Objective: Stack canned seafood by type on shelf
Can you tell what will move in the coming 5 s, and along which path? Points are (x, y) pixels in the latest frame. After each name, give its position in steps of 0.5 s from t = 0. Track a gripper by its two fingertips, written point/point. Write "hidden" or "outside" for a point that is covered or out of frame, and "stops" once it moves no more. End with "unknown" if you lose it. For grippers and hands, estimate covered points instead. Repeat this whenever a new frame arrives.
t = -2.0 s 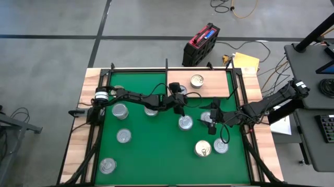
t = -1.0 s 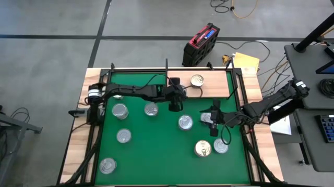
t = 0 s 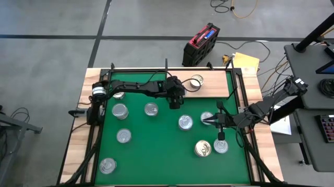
robot's left gripper: (180, 93)/(180, 93) (183, 93)/(183, 93) (179, 98)/(179, 98) (162, 106)/(162, 106) (160, 111)/(160, 111) (153, 112)/(153, 112) (152, 114)/(152, 114) stops
robot's right gripper: (203, 121)/(203, 121) (203, 119)/(203, 119) (201, 107)/(201, 107) (189, 97)/(189, 97) (181, 96)/(181, 96) (181, 92)/(181, 92) (181, 92)/(181, 92) (182, 89)/(182, 89) stops

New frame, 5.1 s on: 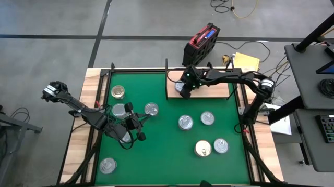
silver can with blue label: (181, 86) (180, 85) (180, 85) (179, 84) (179, 83) (179, 82) (180, 80) stops
robot's right gripper: (183, 88)/(183, 88) (179, 85)/(179, 85) (181, 83)/(181, 83) (180, 84)/(180, 83) (180, 81)/(180, 81) (181, 79)/(181, 79) (181, 76)/(181, 76) (183, 75)/(183, 75) (184, 79)/(184, 79) (182, 79)/(182, 79) (181, 78)/(181, 78)

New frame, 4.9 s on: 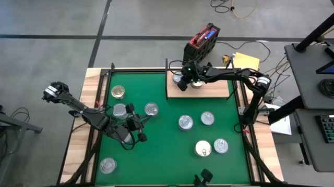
silver can with blue-white label: (124, 136) (124, 136) (124, 136) (124, 136) (124, 136) (124, 136) (124, 136) (130, 138) (138, 139) stops
robot's left gripper: (152, 116)/(152, 116) (152, 116)/(152, 116) (154, 125)/(154, 125) (149, 135)/(149, 135) (138, 139)/(138, 139) (127, 142)/(127, 142) (123, 138)/(123, 138) (128, 142)/(128, 142) (141, 142)/(141, 142) (138, 140)/(138, 140) (133, 140)/(133, 140)
robot's right gripper: (181, 78)/(181, 78) (181, 78)/(181, 77) (187, 91)/(187, 91) (188, 113)/(188, 113) (187, 115)/(187, 115) (188, 116)/(188, 116) (188, 114)/(188, 114) (189, 115)/(189, 115) (188, 120)/(188, 119) (180, 128)/(180, 127) (172, 137)/(172, 136)

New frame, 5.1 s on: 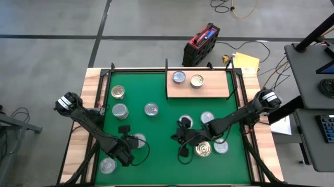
robot's left gripper: (132, 141)/(132, 141) (133, 143)/(133, 143) (139, 148)/(139, 148) (141, 147)/(141, 147) (137, 148)/(137, 148) stops
robot's right gripper: (171, 138)/(171, 138) (170, 142)/(170, 142) (170, 144)/(170, 144) (167, 145)/(168, 145) (164, 143)/(164, 143) (161, 143)/(161, 143) (159, 144)/(160, 140) (156, 146)/(157, 139) (152, 144)/(154, 137) (151, 146)/(153, 138) (149, 145)/(151, 135)

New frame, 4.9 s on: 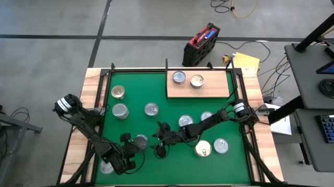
silver can with blue-white label: (140, 142) (140, 142) (140, 141) (141, 141) (143, 141) (155, 141) (171, 144) (182, 139) (189, 131) (184, 135) (183, 134)
robot's left gripper: (139, 150)/(139, 150) (139, 150)/(139, 150) (139, 149)/(139, 149) (139, 148)/(139, 148) (141, 149)/(141, 149) (145, 153)/(145, 153) (155, 155)/(155, 155) (170, 154)/(170, 154) (171, 131)/(171, 132) (175, 132)/(174, 139) (179, 131)/(178, 140)
robot's right gripper: (150, 146)/(152, 136) (147, 142)/(150, 133) (146, 145)/(148, 136) (141, 149)/(142, 140) (143, 146)/(143, 142) (156, 144)/(157, 140) (173, 147)/(173, 143) (184, 148)/(183, 143) (189, 131)/(190, 127) (183, 138)/(184, 133) (182, 138)/(183, 133)

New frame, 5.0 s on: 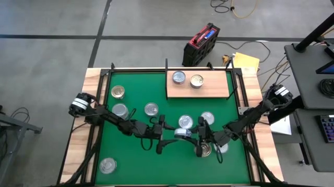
silver can with blue-white label: (183, 134) (182, 136) (182, 135) (181, 134) (178, 132) (170, 128) (170, 131) (170, 132) (172, 133) (173, 134) (174, 135)
robot's left gripper: (179, 131)/(178, 140) (181, 132)/(181, 142) (181, 134)/(181, 140) (181, 135)/(181, 139) (177, 131)/(177, 136) (170, 128)/(169, 132) (170, 133)/(169, 135) (170, 133)/(169, 136) (170, 134)/(170, 136) (173, 135)/(173, 138) (173, 135)/(173, 138)
robot's right gripper: (182, 138)/(183, 133) (182, 139)/(182, 134) (182, 139)/(182, 134) (181, 141)/(182, 131) (182, 141)/(183, 129) (183, 140)/(184, 129) (185, 144)/(185, 135) stops

